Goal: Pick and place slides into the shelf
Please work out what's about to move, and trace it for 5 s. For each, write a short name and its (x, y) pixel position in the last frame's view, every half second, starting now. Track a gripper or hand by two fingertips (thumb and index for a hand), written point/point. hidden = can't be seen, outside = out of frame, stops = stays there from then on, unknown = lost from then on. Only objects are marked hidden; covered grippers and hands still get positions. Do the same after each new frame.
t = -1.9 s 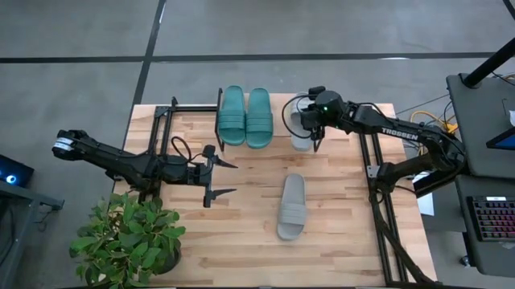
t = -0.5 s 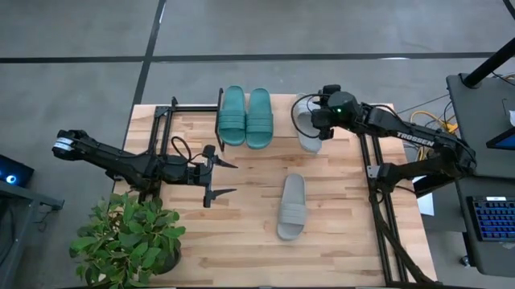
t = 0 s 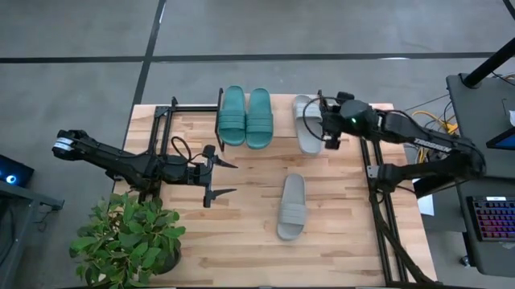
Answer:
robot's right gripper: (317, 121)/(320, 112) (319, 156)/(321, 150) (309, 171)/(311, 162) (311, 160)/(312, 151) (312, 154)/(314, 146) (313, 150)/(313, 149) (311, 147)/(311, 146) (310, 145)/(310, 144) (310, 152)/(310, 152) stops

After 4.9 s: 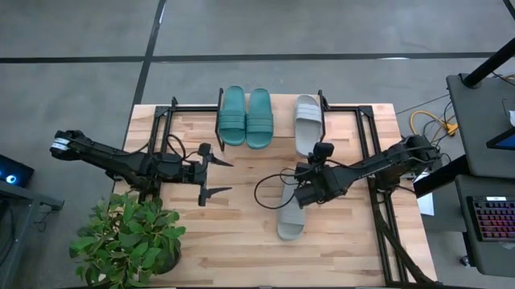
robot's right gripper: (309, 155)/(309, 154) (308, 153)/(308, 152) (306, 153)/(306, 152) (311, 152)/(311, 151) (311, 159)/(313, 153) (310, 166)/(312, 156) (308, 176)/(311, 166) (304, 214)/(304, 204) (297, 233)/(297, 223) (295, 243)/(294, 235) (293, 234)/(293, 229)

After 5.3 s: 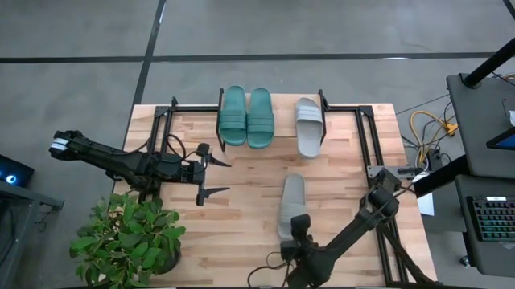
gray slide sandal: (292, 207) (292, 207) (293, 204) (293, 203) (288, 216) (291, 206) (286, 213) (281, 214) (275, 210) (273, 209) (273, 172)
robot's left gripper: (231, 167)/(230, 187) (231, 167)/(230, 187) (231, 167)/(230, 187) (231, 167)/(230, 187) (232, 173)/(228, 194) (235, 187)/(227, 207) (247, 187)/(241, 208) (248, 182)/(244, 203) (255, 187)/(251, 208) (254, 194)/(252, 201) (255, 180)/(255, 183)
robot's right gripper: (292, 229)/(292, 224) (291, 227)/(291, 219) (294, 215)/(294, 209) (293, 208)/(293, 208) (290, 215)/(290, 215) (306, 202)/(306, 202) (303, 208)/(303, 208) (300, 212)/(300, 212) (292, 205)/(292, 205) (290, 205)/(290, 205) (294, 204)/(295, 200)

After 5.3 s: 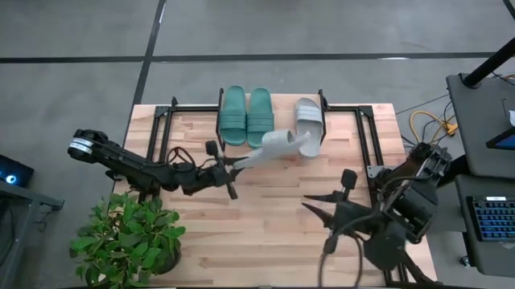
gray slide sandal: (272, 149) (270, 136) (286, 136) (290, 135) (291, 129) (295, 117) (296, 117) (292, 116) (291, 114) (291, 113) (295, 110)
robot's left gripper: (250, 159)/(251, 160) (248, 150)/(249, 152) (264, 150)/(264, 151) (268, 149)/(269, 150) (270, 139)/(270, 140) (273, 127)/(274, 128) (274, 127)/(274, 128) (273, 125)/(273, 126) (274, 123)/(274, 124) stops
robot's right gripper: (303, 202)/(304, 198) (312, 190)/(314, 186) (312, 185)/(314, 180) (298, 161)/(305, 148) (290, 144)/(296, 131) (291, 125)/(298, 113) (293, 113)/(299, 101) (297, 112)/(301, 100) (300, 103)/(304, 93) (301, 95)/(303, 90) (303, 92)/(303, 92)

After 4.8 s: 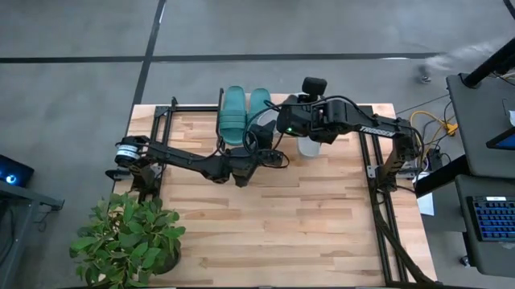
gray slide sandal: (291, 112) (301, 106) (310, 104) (311, 105) (292, 119) (280, 126) (280, 124) (282, 121) (282, 120) (282, 119) (284, 112)
robot's left gripper: (275, 122)/(275, 123) (276, 122)/(276, 126) (276, 134)/(278, 140) (251, 154)/(255, 163) (229, 169)/(230, 179) stops
robot's right gripper: (302, 93)/(302, 93) (305, 89)/(305, 89) (312, 87)/(312, 87) (320, 85)/(320, 85) (291, 100)/(291, 100) (274, 111)/(274, 111) (277, 107)/(277, 107) (281, 107)/(281, 107) (283, 105)/(283, 105) (285, 106)/(285, 106) (285, 98)/(285, 98)

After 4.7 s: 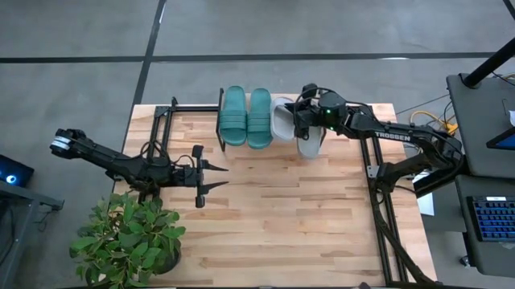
gray slide sandal: (282, 119) (285, 108) (288, 101) (290, 96) (290, 95) (289, 95) (287, 95) (286, 95) (288, 97) stops
human hand: outside (345, 287)/(350, 286) (338, 287)/(338, 281) (333, 286)/(329, 274) (330, 285)/(324, 270) (327, 285)/(319, 269) (326, 284)/(316, 267) (329, 283)/(315, 263) (327, 285)/(313, 266) stops
robot's right gripper: (286, 104)/(286, 104) (285, 94)/(285, 94) (285, 88)/(285, 88) (288, 80)/(288, 80) (284, 83)/(284, 83) (282, 83)/(282, 83) (277, 84)/(277, 84) (279, 85)/(279, 85) (280, 89)/(280, 89) (277, 91)/(277, 91) (277, 92)/(277, 92)

